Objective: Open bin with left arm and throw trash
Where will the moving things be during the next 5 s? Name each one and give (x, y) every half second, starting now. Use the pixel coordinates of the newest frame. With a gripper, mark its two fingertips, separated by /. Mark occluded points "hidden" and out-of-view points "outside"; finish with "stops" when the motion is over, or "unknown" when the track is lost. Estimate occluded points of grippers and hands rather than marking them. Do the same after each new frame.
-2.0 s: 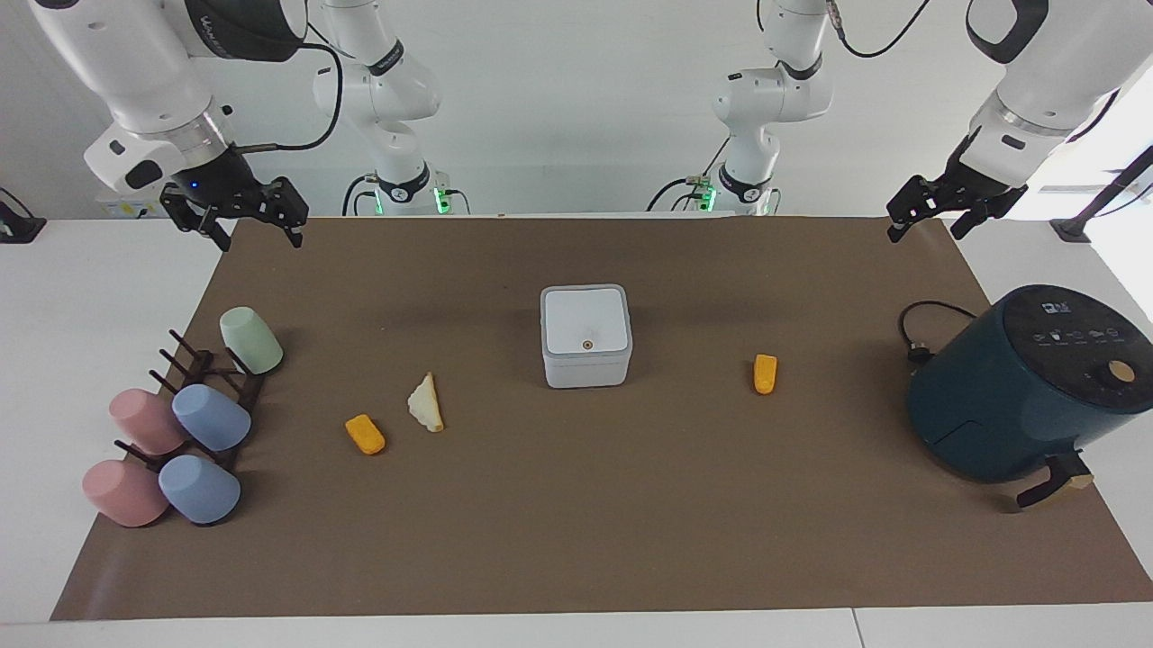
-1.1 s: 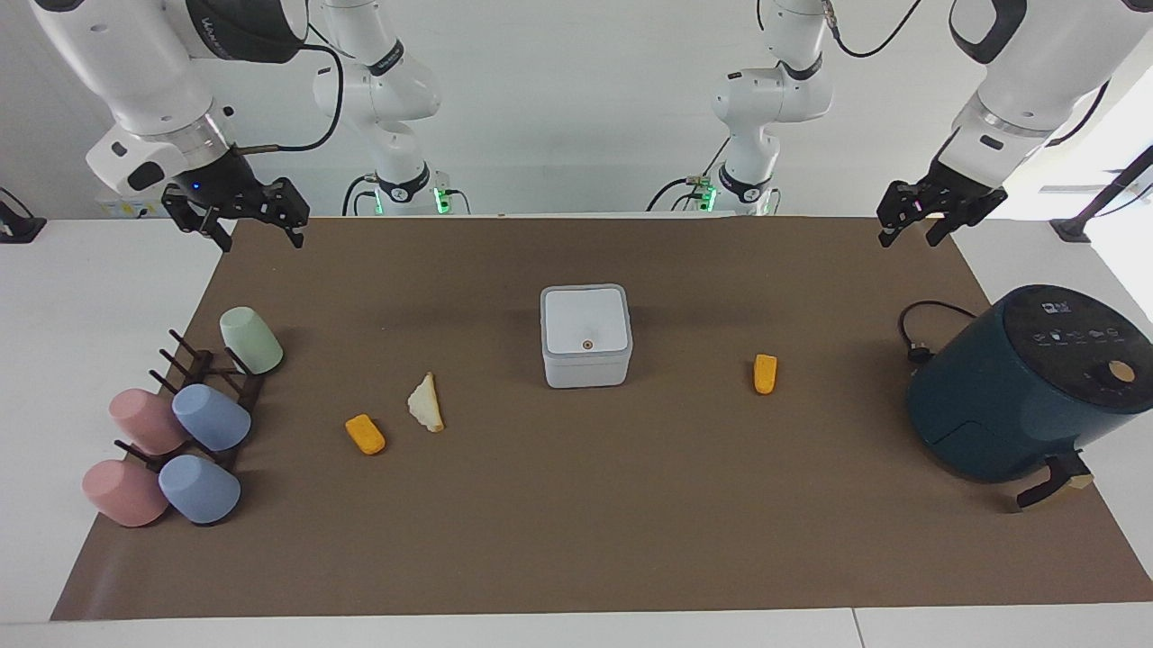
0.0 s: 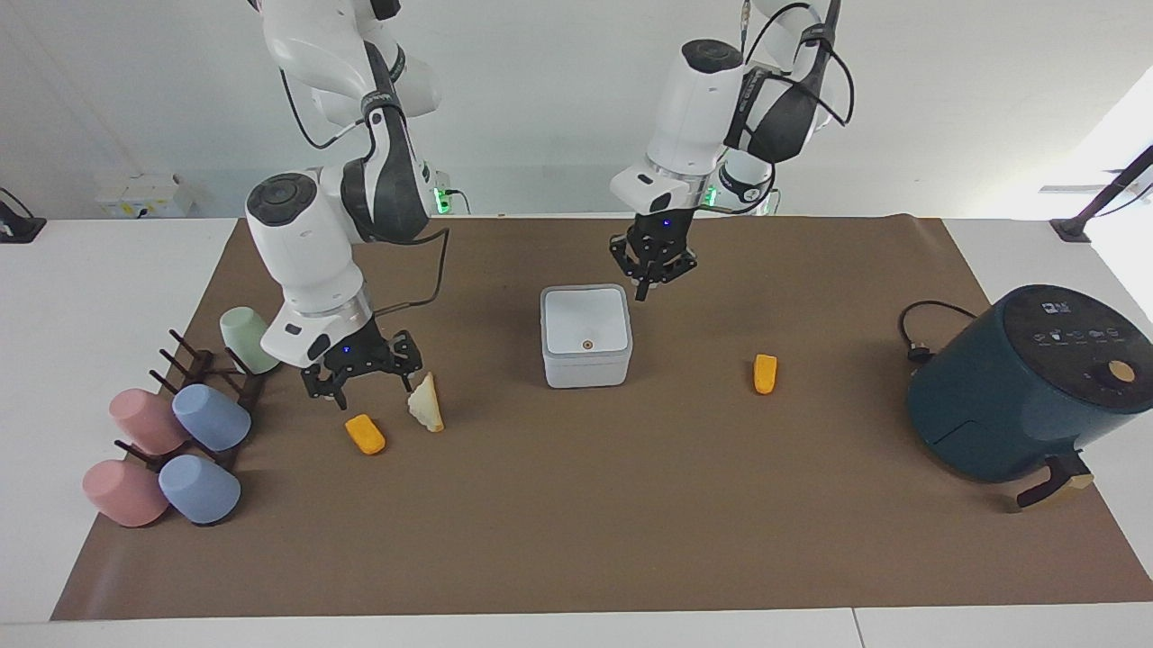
pale bread wedge: (425, 403) (425, 403) (425, 403) (425, 404) (425, 405) (423, 403) (442, 384) (531, 347) (563, 335) (572, 330) (569, 341)
robot's left gripper: (639, 299)/(640, 299) (584, 343)/(584, 343) (585, 339)/(585, 339) (642, 277)/(642, 277) (751, 273)/(752, 273) (833, 276)/(872, 276) (885, 237)/(946, 235) (897, 241)/(958, 238) (868, 305)/(928, 305) (775, 357)/(829, 362) (749, 364)/(798, 371)
robot's right gripper: (346, 405)/(406, 389) (383, 425)/(438, 406) (411, 430)/(458, 408) (416, 429)/(452, 412) (422, 426)/(432, 421) (423, 423)/(429, 420) (428, 398)/(434, 396) (534, 360)/(540, 360) (563, 352)/(569, 353) (565, 341)/(580, 342) (532, 341)/(584, 345)

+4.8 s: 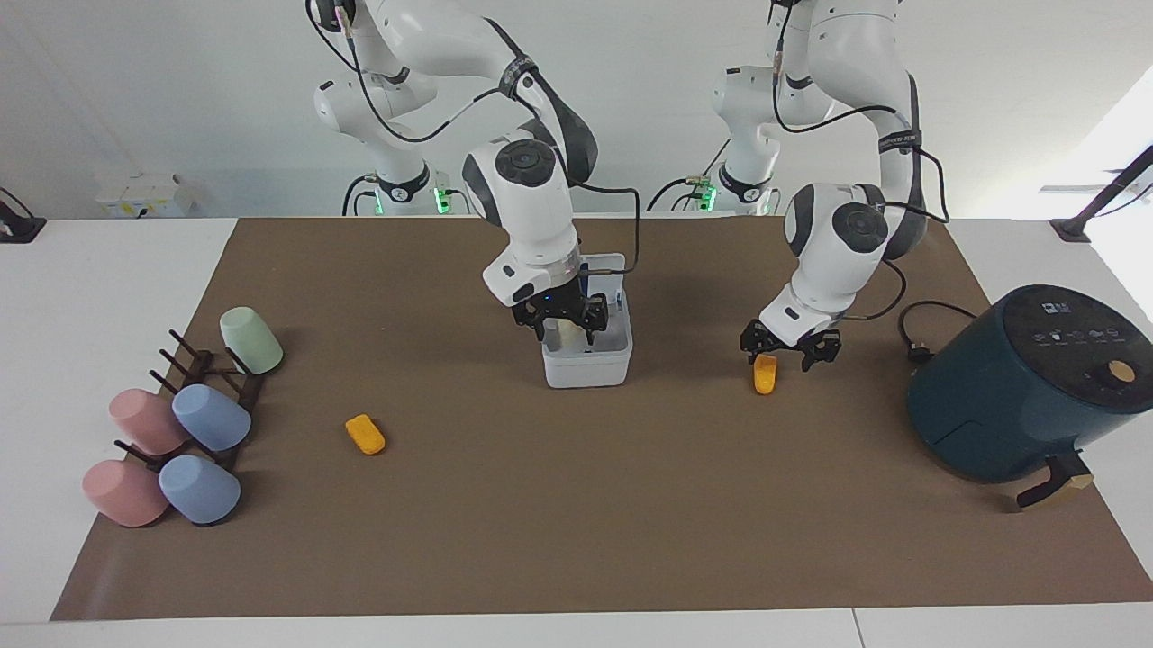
orange food piece: (764, 373) (764, 373) (764, 371) (692, 337) (610, 312) hidden hidden hidden hidden hidden hidden
orange food piece: (366, 434) (366, 434) (366, 434) (366, 434) (366, 434) (366, 433) (389, 415) (496, 360) (584, 326) stops
robot's left gripper: (754, 362)/(803, 369) (748, 369)/(786, 374) (754, 369)/(773, 371) (685, 336)/(705, 337) (587, 301)/(606, 305) (572, 290)/(622, 300) (671, 301)/(722, 302) (804, 301)/(858, 299) (884, 266)/(942, 265) (892, 240)/(952, 239) (887, 234)/(946, 234)
robot's right gripper: (545, 339)/(588, 342) (458, 367)/(514, 367) (356, 399)/(415, 391) (325, 453)/(381, 430) (343, 448)/(392, 423) (357, 445)/(378, 434) (371, 428)/(393, 419) (489, 362)/(512, 361) (576, 328)/(598, 330) (561, 322)/(610, 326) (443, 314)/(503, 317)

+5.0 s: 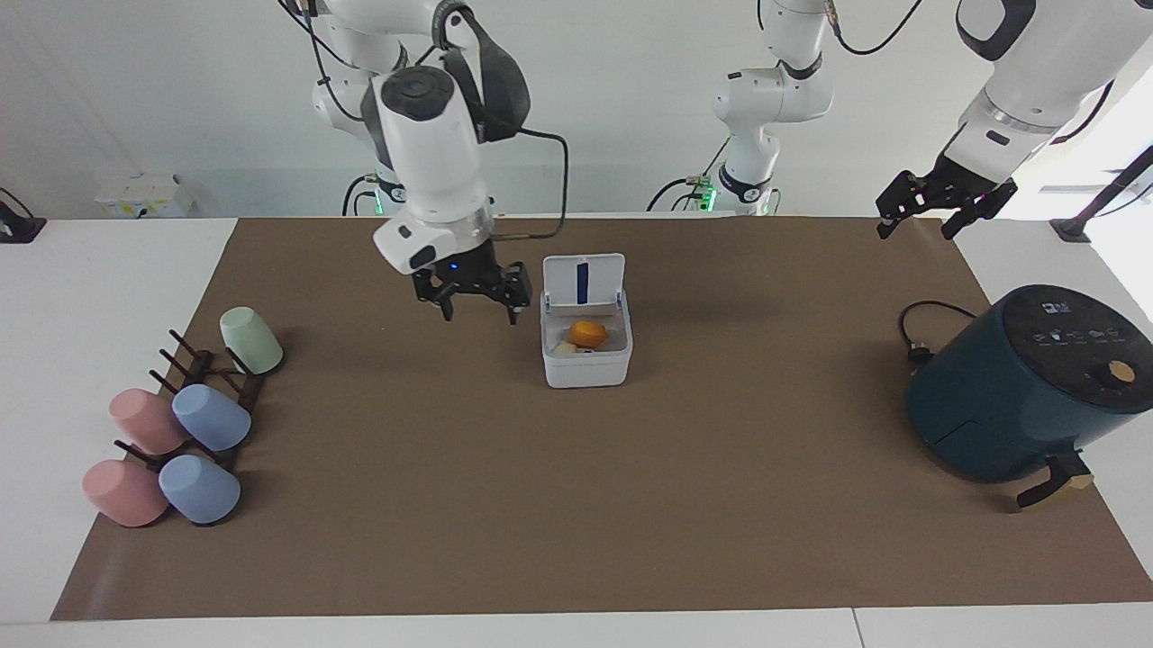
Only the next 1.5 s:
robot's right gripper: (449, 316)/(508, 319) (308, 236)/(373, 237) (276, 240)/(340, 240) (270, 241)/(335, 242)

